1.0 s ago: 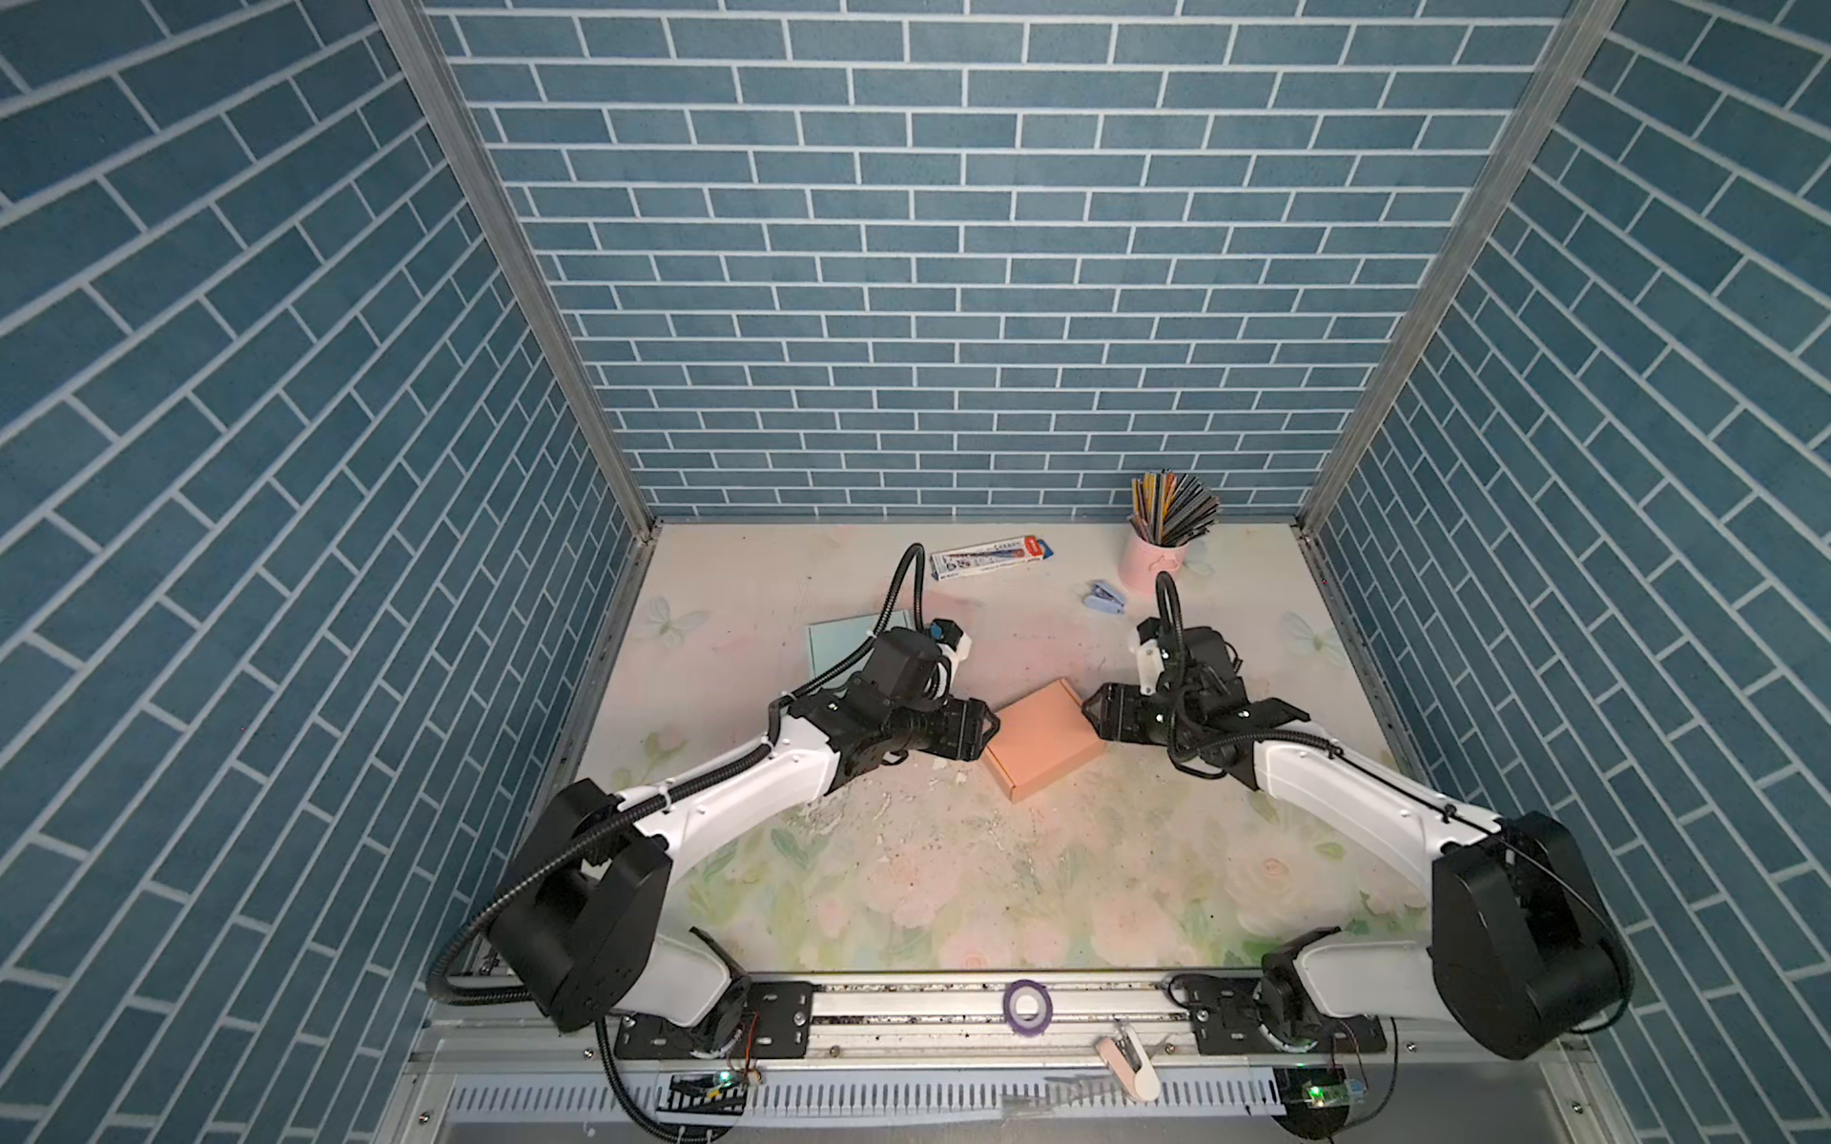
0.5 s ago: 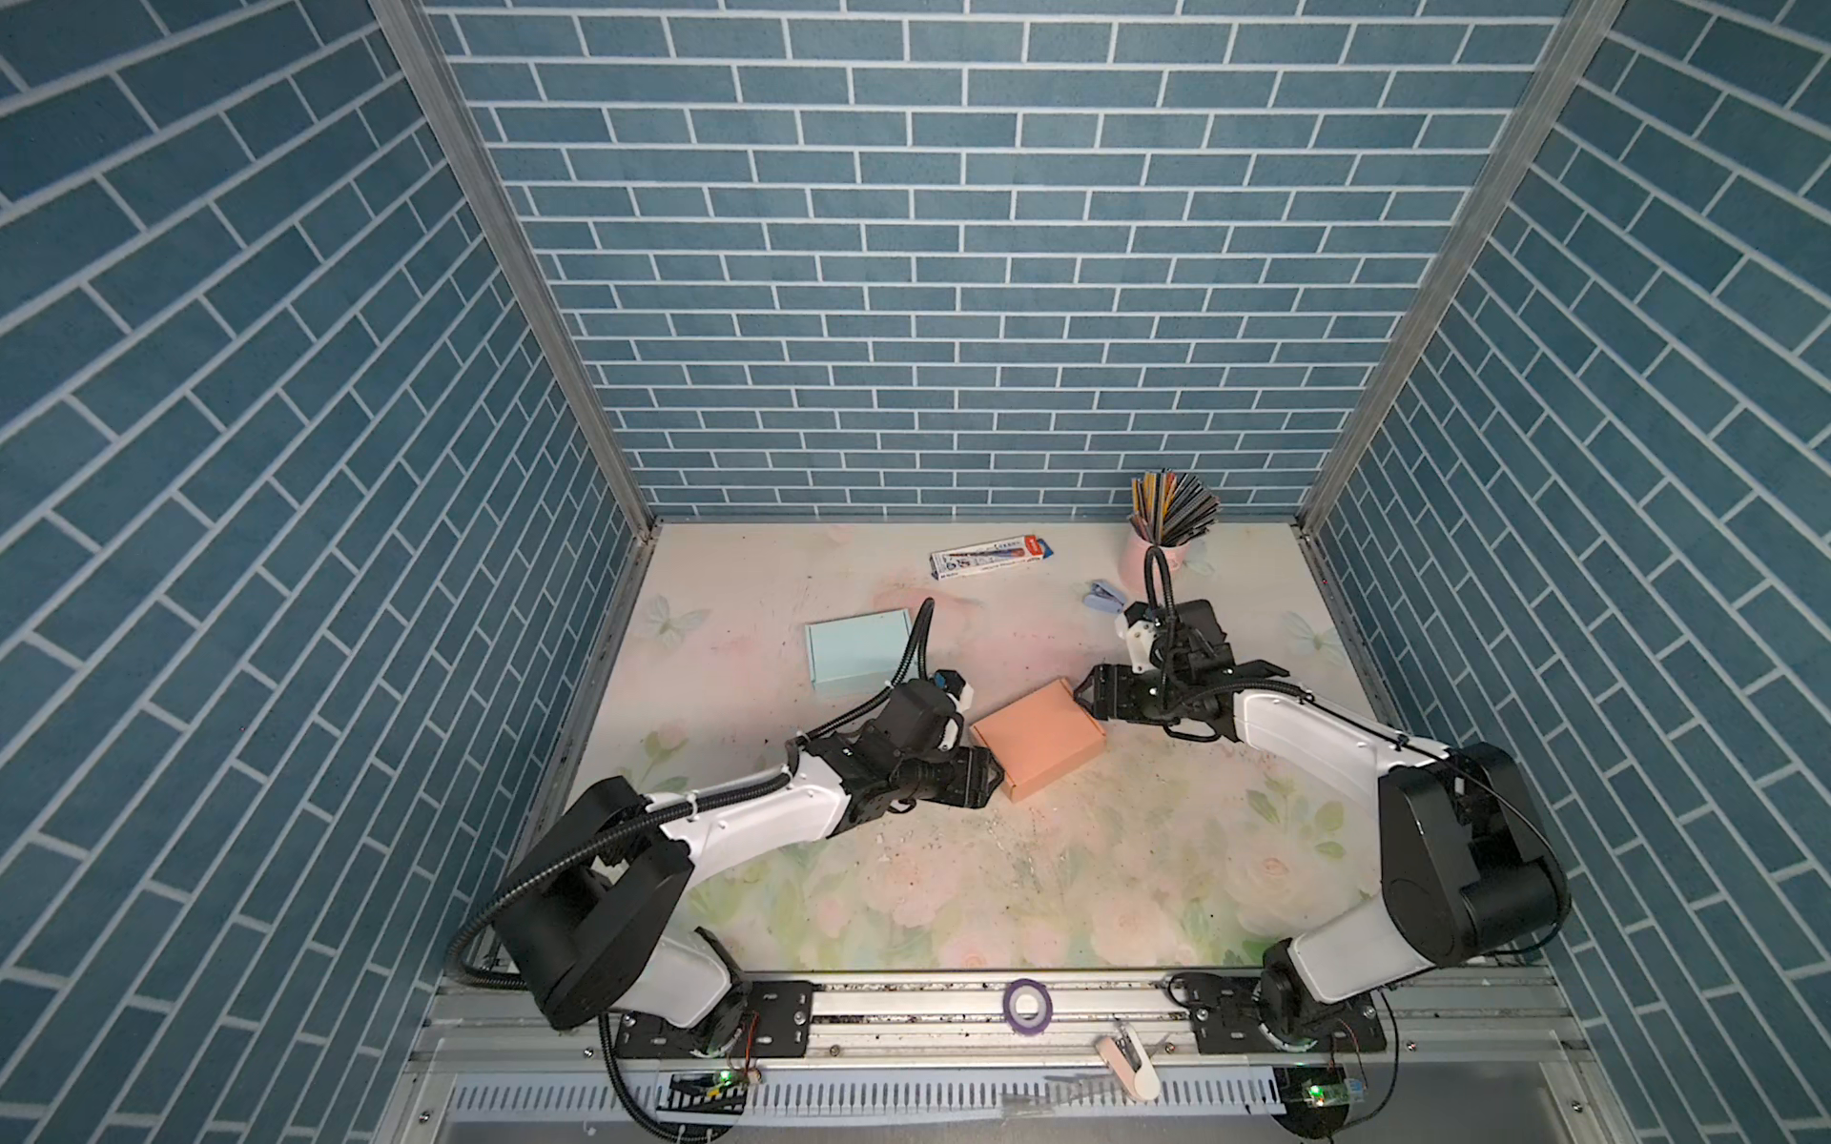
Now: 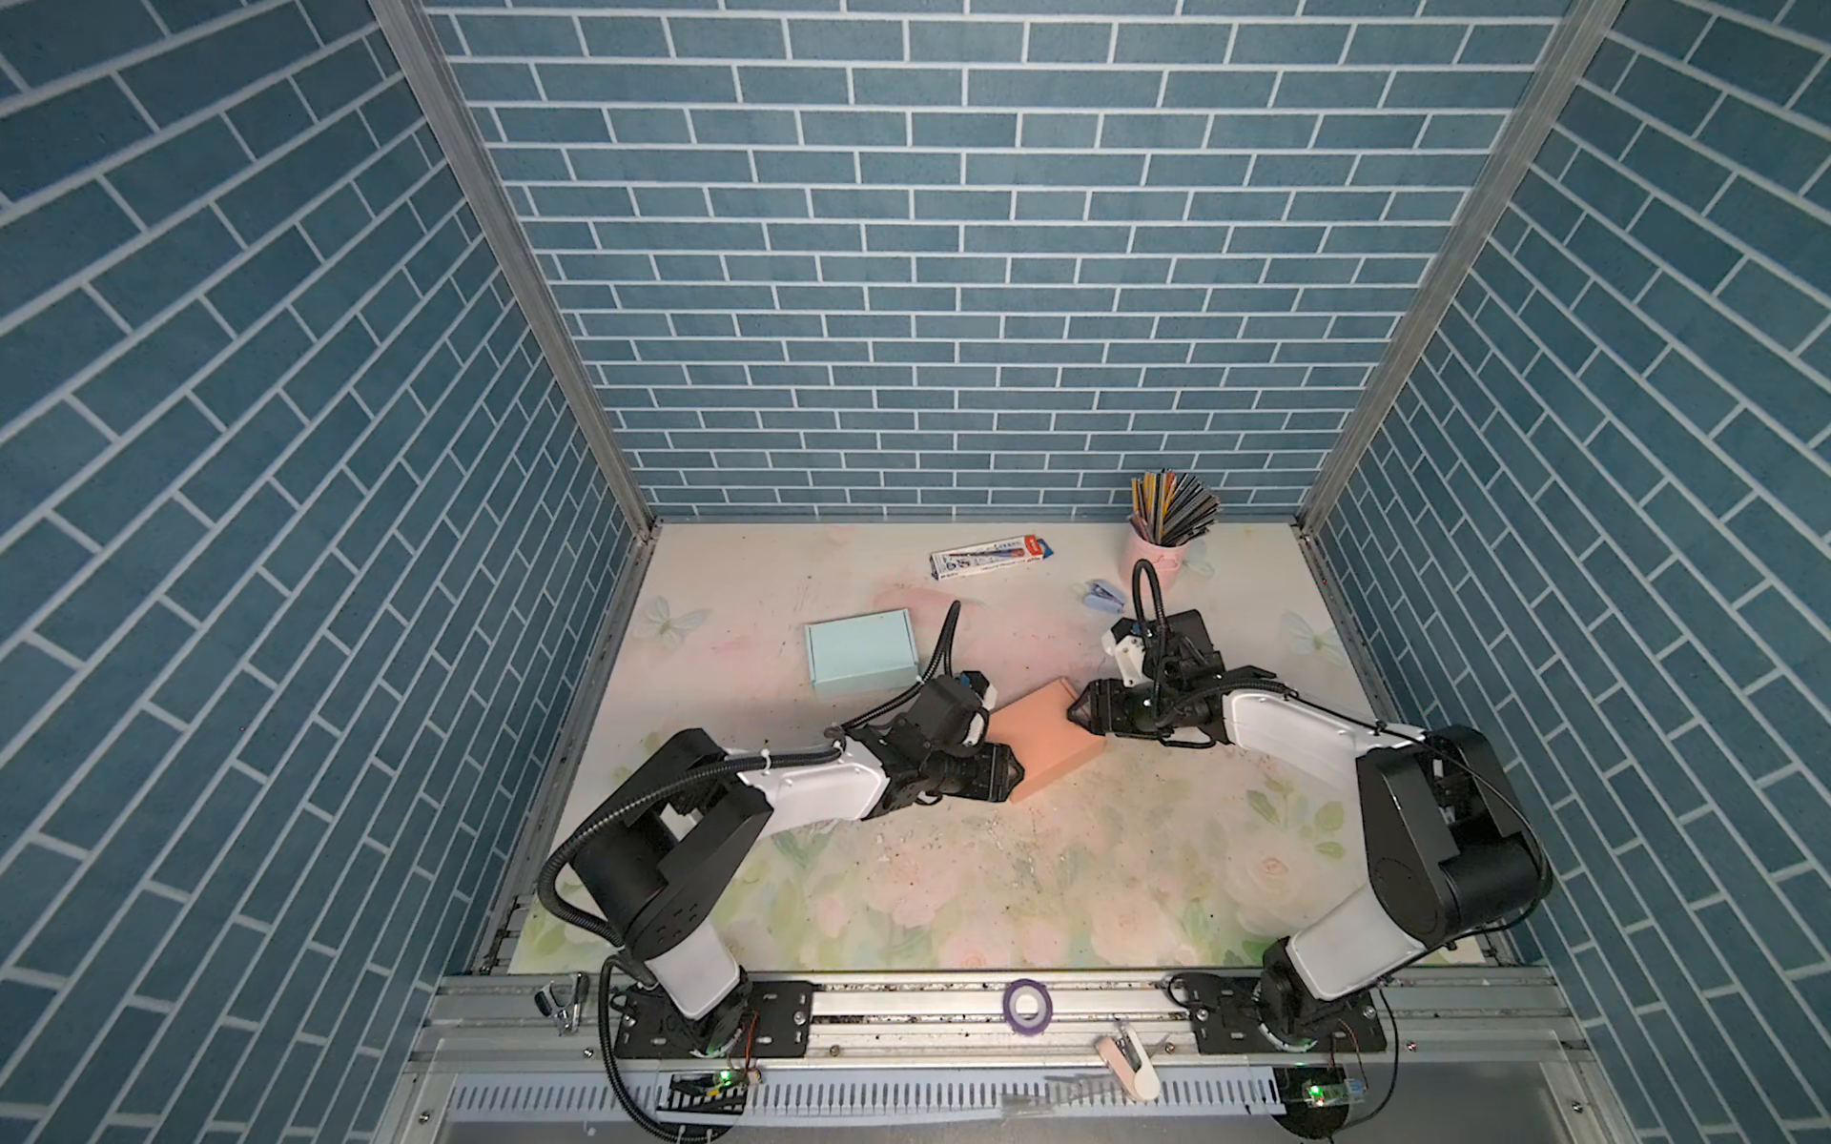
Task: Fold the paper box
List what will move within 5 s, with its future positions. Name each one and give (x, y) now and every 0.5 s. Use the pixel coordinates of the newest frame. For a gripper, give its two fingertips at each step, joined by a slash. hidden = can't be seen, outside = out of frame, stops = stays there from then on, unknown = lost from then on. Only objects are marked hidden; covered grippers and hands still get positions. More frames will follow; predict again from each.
orange paper box: (1044, 738) (1047, 729) (1036, 686) (1019, 649) stops
robot's left gripper: (988, 770)/(1022, 774) (992, 757)/(1023, 760) (981, 693)/(1010, 694) (970, 657)/(999, 657) (966, 647)/(994, 646) (962, 642)/(997, 640) (957, 636)/(1008, 634) (933, 616)/(995, 620) (817, 653)/(891, 663) (715, 682)/(795, 678) (679, 705)/(756, 695)
robot's right gripper: (1070, 715)/(1101, 718) (1071, 722)/(1097, 724) (1062, 694)/(1086, 696) (1049, 656)/(1072, 659) (1041, 646)/(1064, 650) (1035, 641)/(1062, 645) (1027, 629)/(1065, 634) (1047, 640)/(1099, 643) (1118, 658)/(1182, 658) (1196, 676)/(1270, 689) (1241, 689)/(1320, 709)

